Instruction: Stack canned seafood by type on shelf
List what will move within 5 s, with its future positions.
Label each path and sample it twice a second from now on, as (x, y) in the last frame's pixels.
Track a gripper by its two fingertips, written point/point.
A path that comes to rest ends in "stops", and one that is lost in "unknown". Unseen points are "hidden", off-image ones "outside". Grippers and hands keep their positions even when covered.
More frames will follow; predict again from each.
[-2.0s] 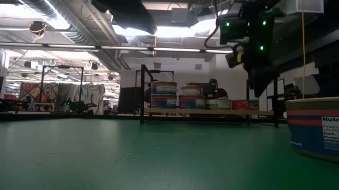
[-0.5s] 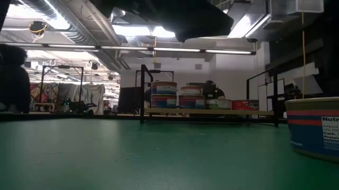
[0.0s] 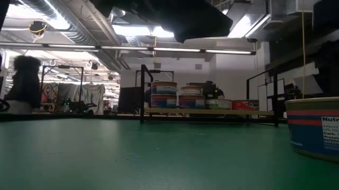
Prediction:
green and white tuna can: hidden hidden (298, 125) (290, 126) (268, 122) (245, 119) (230, 115) (219, 112) (216, 110) stops
robot's left gripper: (228, 30)/(230, 23) (228, 30)/(230, 22) (228, 30)/(230, 22) (229, 27)/(230, 21) (226, 33)/(225, 30) (223, 38)/(221, 35) (193, 79)/(185, 83) (193, 80)/(186, 85) (197, 102)/(181, 118) (210, 95)/(200, 113) (208, 98)/(203, 107)
robot's right gripper: outside outside/(338, 122) (336, 129)/(328, 126) (323, 125)/(323, 125) (310, 120)/(310, 120) (257, 108)/(257, 108) (219, 94)/(219, 94) (215, 91)/(215, 91) (213, 88)/(213, 88) (210, 84)/(210, 84) (209, 84)/(209, 84)

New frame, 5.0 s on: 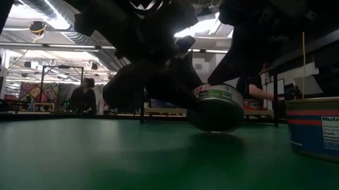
green and white tuna can: (215, 108) (217, 108) (230, 86) (232, 63) (222, 68) (223, 72) (220, 83) (218, 90) stops
robot's left gripper: (208, 98)/(203, 107) (210, 96)/(204, 106) (222, 76)/(220, 85) (225, 56)/(228, 64) (216, 64)/(218, 70) (224, 67)/(226, 73) (220, 81)/(221, 88) (215, 85)/(216, 91) (213, 85)/(214, 91) (216, 84)/(217, 91) (215, 83)/(217, 92)
robot's right gripper: (209, 84)/(209, 84) (212, 81)/(212, 86) (249, 43)/(245, 48) (255, 21)/(251, 28) (247, 21)/(245, 27) stops

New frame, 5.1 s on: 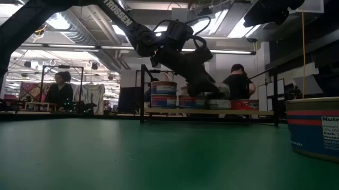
robot's left gripper: (215, 83)/(218, 91) (216, 82)/(220, 89) (219, 75)/(224, 82) (218, 80)/(221, 87) (216, 79)/(221, 86) (247, 60)/(253, 63) (281, 29)/(285, 25) (325, 34)/(325, 45) (309, 75)/(303, 90) (315, 90)/(303, 114) (301, 108)/(296, 121)
robot's right gripper: (245, 20)/(244, 26) (245, 20)/(244, 26) (245, 20)/(244, 26) (245, 20)/(244, 26) (245, 20)/(244, 26) (273, 24)/(263, 35) (291, 34)/(278, 47) (282, 23)/(270, 38) (285, 22)/(272, 37) (285, 22)/(272, 37) (289, 19)/(275, 35)

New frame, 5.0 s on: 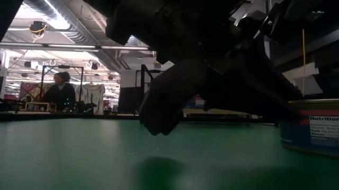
blue and pink salmon can: (314, 128) (275, 122) (249, 120) (246, 120) (244, 120) (244, 118) (242, 116) (237, 114) (231, 112) (230, 110) (231, 109)
robot's left gripper: (301, 108)/(296, 121) (273, 115)/(273, 115) (253, 114)/(253, 114) (251, 111)/(251, 111) (251, 110)/(251, 110) (254, 107)/(254, 107) (254, 98)/(254, 98) (245, 92)/(245, 92) (242, 96)/(242, 96) (240, 92)/(240, 92) (240, 89)/(240, 89)
robot's right gripper: (289, 19)/(275, 35) (290, 20)/(276, 36) (289, 61)/(279, 66) (292, 63)/(282, 68) (288, 63)/(278, 68) (287, 65)/(276, 71) (288, 90)/(266, 87) (272, 105)/(255, 94) (261, 99)/(248, 87) (256, 97)/(245, 84) (254, 104)/(244, 88)

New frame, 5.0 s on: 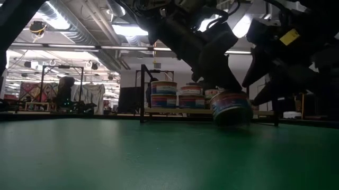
blue and pink salmon can: (231, 109) (233, 108) (232, 108) (233, 108) (233, 108) (219, 89) (202, 71) (196, 74) (194, 81) (193, 83) (191, 84)
robot's left gripper: (240, 89)/(240, 89) (240, 88)/(240, 88) (240, 88)/(240, 88) (241, 88)/(241, 88) (238, 87)/(241, 86) (189, 62)/(189, 60) (139, 51)/(139, 50) (128, 68)/(128, 68) (131, 74)/(131, 74) (136, 70)/(136, 70) (135, 70)/(135, 70)
robot's right gripper: (254, 104)/(244, 88) (253, 104)/(243, 88) (247, 113)/(239, 94) (244, 116)/(239, 102) (245, 116)/(239, 103) (231, 102)/(227, 91) (209, 70)/(207, 58) (204, 79)/(202, 69) (199, 86)/(197, 77) (199, 89)/(197, 81) (198, 91)/(196, 81)

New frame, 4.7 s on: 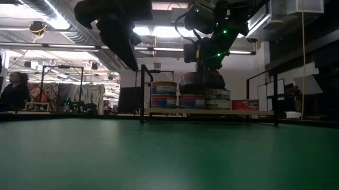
robot's left gripper: (135, 70)/(135, 70) (135, 70)/(135, 70) (135, 70)/(135, 70) (134, 69)/(134, 69) (133, 69)/(133, 69) (132, 46)/(132, 46) (104, 19)/(104, 18) (101, 35)/(101, 35) (93, 40)/(93, 40) (87, 46)/(87, 46) (87, 45)/(87, 45)
robot's right gripper: (198, 89)/(196, 81) (198, 92)/(196, 80) (199, 93)/(196, 80) (194, 86)/(191, 74) (195, 89)/(190, 79) (198, 81)/(194, 70) (240, 37)/(234, 36) (265, 24)/(256, 35) (286, 28)/(273, 44) (286, 51)/(274, 62) (295, 37)/(274, 53)

